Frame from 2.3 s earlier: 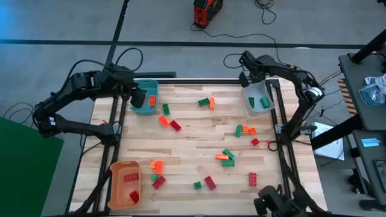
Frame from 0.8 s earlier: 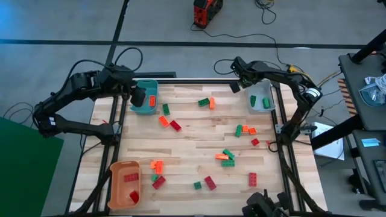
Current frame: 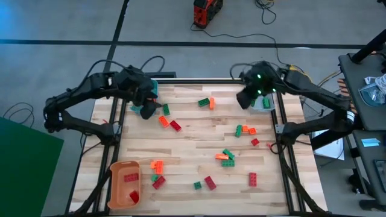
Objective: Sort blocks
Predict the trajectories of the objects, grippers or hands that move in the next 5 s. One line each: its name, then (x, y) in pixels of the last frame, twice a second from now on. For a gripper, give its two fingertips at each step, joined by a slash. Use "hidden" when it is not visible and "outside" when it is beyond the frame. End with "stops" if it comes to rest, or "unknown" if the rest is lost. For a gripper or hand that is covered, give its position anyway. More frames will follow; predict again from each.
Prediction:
right gripper: (247, 96)/(256, 98) (242, 106)/(253, 108) (238, 117)/(249, 118) (234, 127)/(245, 128) (235, 128)/(244, 130) (235, 129)/(243, 131) (236, 126)/(242, 128) (243, 110)/(249, 110) (254, 94)/(260, 93) stops

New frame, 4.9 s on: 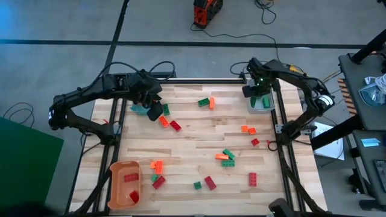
long red block: (176, 125) (176, 125) (176, 125) (176, 125) (176, 125) (176, 125) (176, 125) (176, 125) (180, 123) (184, 118) (176, 123)
left gripper: (164, 108)/(162, 98) (164, 108)/(162, 98) (170, 107)/(167, 96) (171, 119)/(177, 110) (173, 123)/(183, 115) (172, 125)/(183, 117) (172, 127)/(182, 120) (173, 127)/(179, 122) (177, 124)/(183, 120) (180, 119)/(187, 116) (171, 123)/(180, 122)

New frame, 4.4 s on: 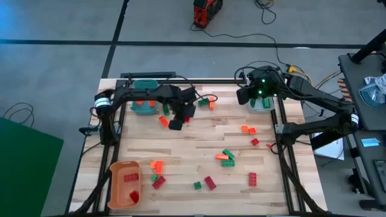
long red block: (185, 117) (177, 122) (164, 131) (136, 157) (127, 181) (127, 183) (129, 184) (130, 186) stops
left gripper: (182, 118)/(189, 115) (173, 122)/(181, 121) (160, 131)/(168, 130) (133, 159)/(139, 153) (127, 184)/(128, 177) (127, 186)/(128, 179) (128, 188)/(129, 180) (130, 191)/(130, 182) (131, 192)/(131, 181) (130, 182)/(134, 171) (159, 147)/(156, 137)
right gripper: (246, 94)/(256, 93) (246, 94)/(256, 94) (246, 94)/(256, 94) (245, 93)/(255, 95) (245, 93)/(255, 95) (245, 93)/(255, 95) (245, 93)/(255, 95) (245, 93)/(255, 95) (245, 93)/(255, 95) (245, 93)/(255, 95) (236, 91)/(245, 98)

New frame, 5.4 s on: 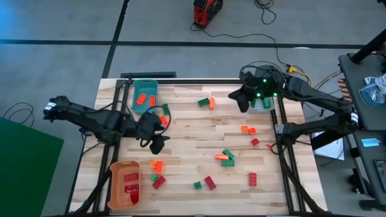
orange block: (222, 157) (222, 157) (222, 157) hidden hidden (222, 157) (222, 158) hidden hidden (197, 83) (195, 83)
left gripper: (170, 138)/(166, 128) (170, 129)/(167, 120) (166, 120)/(163, 110) (163, 115)/(161, 105) (162, 112)/(159, 102) (162, 113)/(159, 103) (163, 114)/(161, 103) (172, 112)/(172, 100) (183, 101)/(184, 88) (192, 96)/(193, 81) (196, 94)/(195, 81)
right gripper: (228, 96)/(238, 102) (213, 111)/(224, 116) (217, 134)/(228, 136) (220, 146)/(226, 154) (222, 152)/(223, 162) (222, 153)/(221, 162) (220, 150)/(220, 156) (212, 126)/(211, 132) (204, 94)/(202, 101) (198, 74)/(197, 82) (196, 75)/(195, 82)

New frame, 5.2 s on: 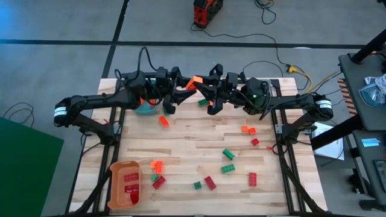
orange block: (194, 83) (194, 83) hidden hidden hidden (141, 105) stops
left gripper: (197, 92)/(195, 80) (196, 88)/(194, 81) (175, 95)/(175, 88) (155, 102)/(156, 95) (145, 106)/(146, 100) (141, 108)/(142, 102) (141, 109)/(144, 101) (142, 107)/(146, 98) (148, 101)/(151, 91) (153, 95)/(156, 84) (155, 93)/(158, 82)
right gripper: (195, 75)/(194, 83) (195, 74)/(194, 82) (201, 74)/(199, 81) (208, 73)/(204, 80) (211, 74)/(206, 81) (211, 76)/(206, 83) (211, 76)/(206, 83) (212, 79)/(207, 86) (214, 88)/(210, 95) (216, 96)/(214, 104) (237, 114)/(246, 118)

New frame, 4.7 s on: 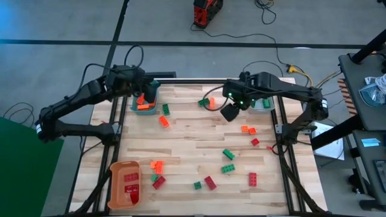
small red block: (255, 142) (255, 142) (255, 142) (255, 142) (255, 142) hidden (212, 125) (202, 130) (192, 132) stops
left gripper: (157, 95)/(161, 84) (154, 92)/(157, 80) (152, 90)/(154, 78) (152, 90)/(154, 78) (152, 90)/(154, 78) (158, 90)/(156, 80) (169, 96)/(167, 86) (181, 112)/(182, 102) (185, 127)/(189, 116) (187, 134)/(192, 123) (189, 135)/(193, 126)
right gripper: (231, 105)/(239, 111) (241, 121)/(250, 123) (248, 134)/(258, 132) (250, 141)/(260, 136) (252, 143)/(259, 139) (247, 142)/(253, 139) (224, 130)/(227, 133) (202, 126)/(204, 135) (193, 128)/(195, 137) stops

